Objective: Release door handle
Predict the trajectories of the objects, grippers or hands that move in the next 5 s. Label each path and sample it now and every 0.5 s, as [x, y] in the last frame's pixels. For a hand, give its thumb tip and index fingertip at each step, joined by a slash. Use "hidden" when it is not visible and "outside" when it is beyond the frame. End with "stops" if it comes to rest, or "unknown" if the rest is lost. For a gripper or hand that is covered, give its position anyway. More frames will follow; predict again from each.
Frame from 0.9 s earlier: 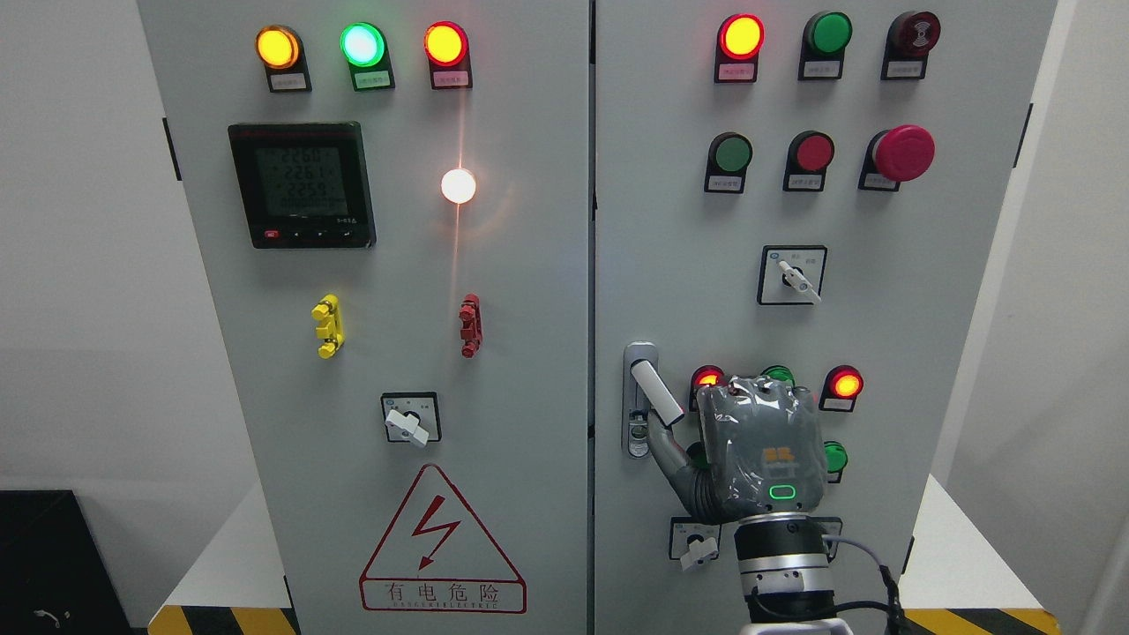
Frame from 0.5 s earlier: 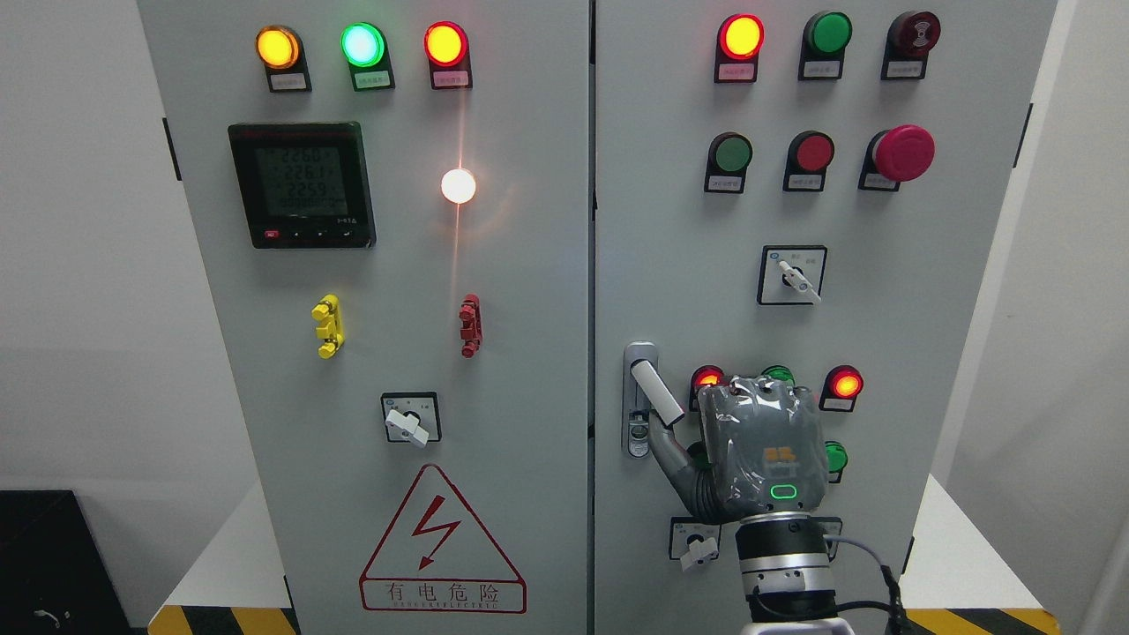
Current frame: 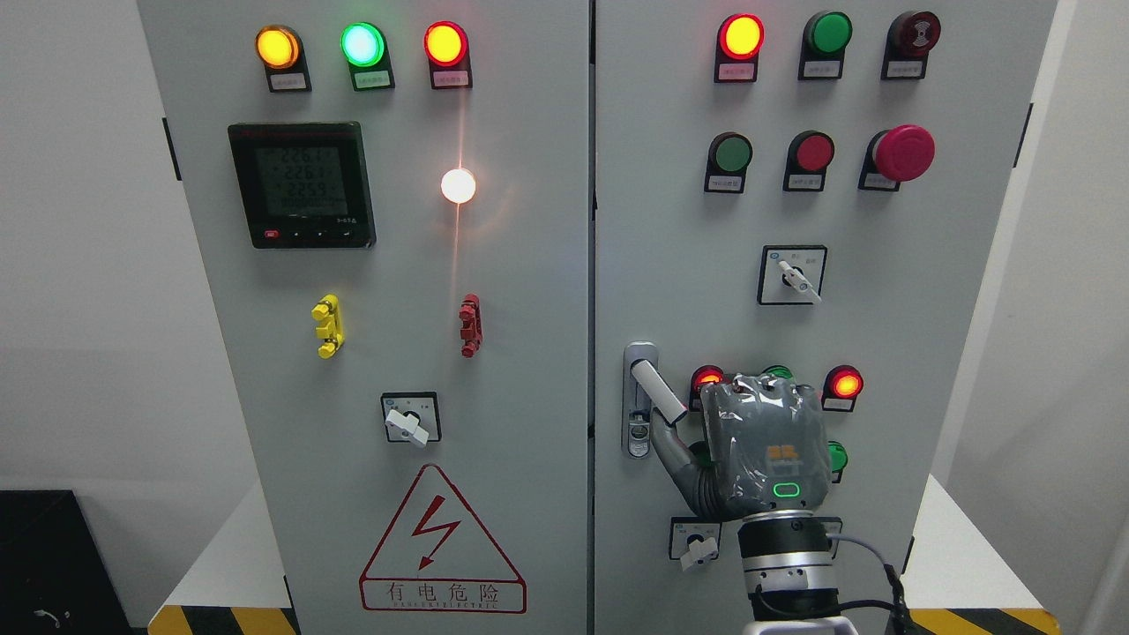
grey five-fingered robot hand: [656, 413]/[704, 395] [662, 410]/[708, 392] [666, 406]/[712, 390] [668, 404]/[716, 388] [671, 402]/[717, 388] [673, 402]/[719, 386] [676, 400]/[722, 382] stops

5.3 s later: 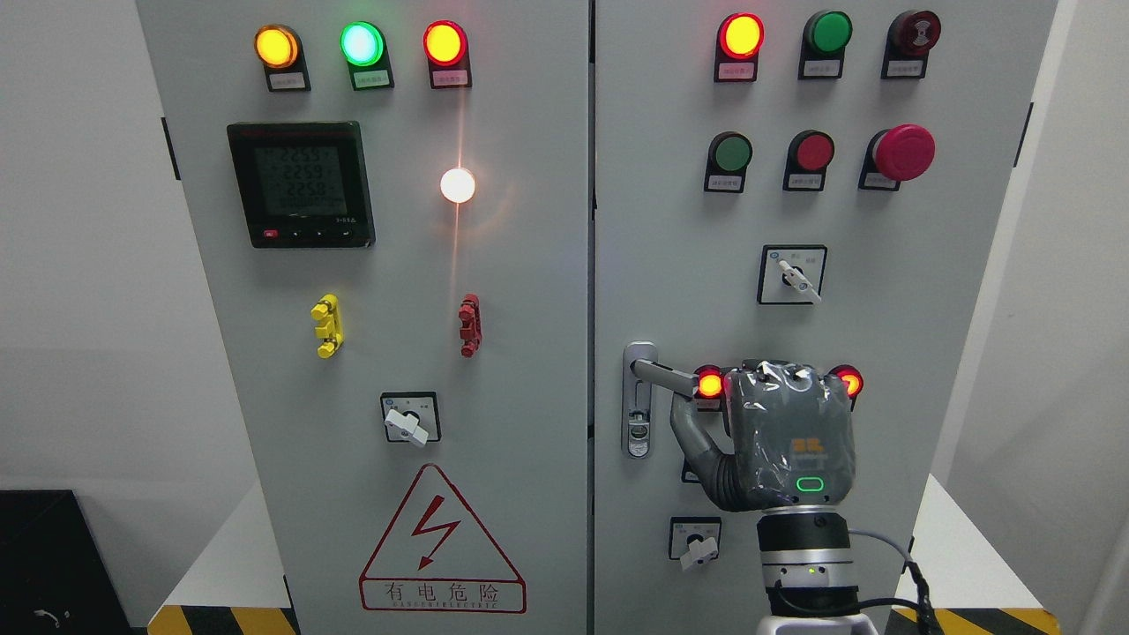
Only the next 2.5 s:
grey five-fingered robot hand: [679, 397]/[727, 379] [679, 420]/[724, 404] [673, 457]/[715, 435] [680, 497]/[714, 458] [714, 519]/[734, 450] [755, 512]/[795, 401]

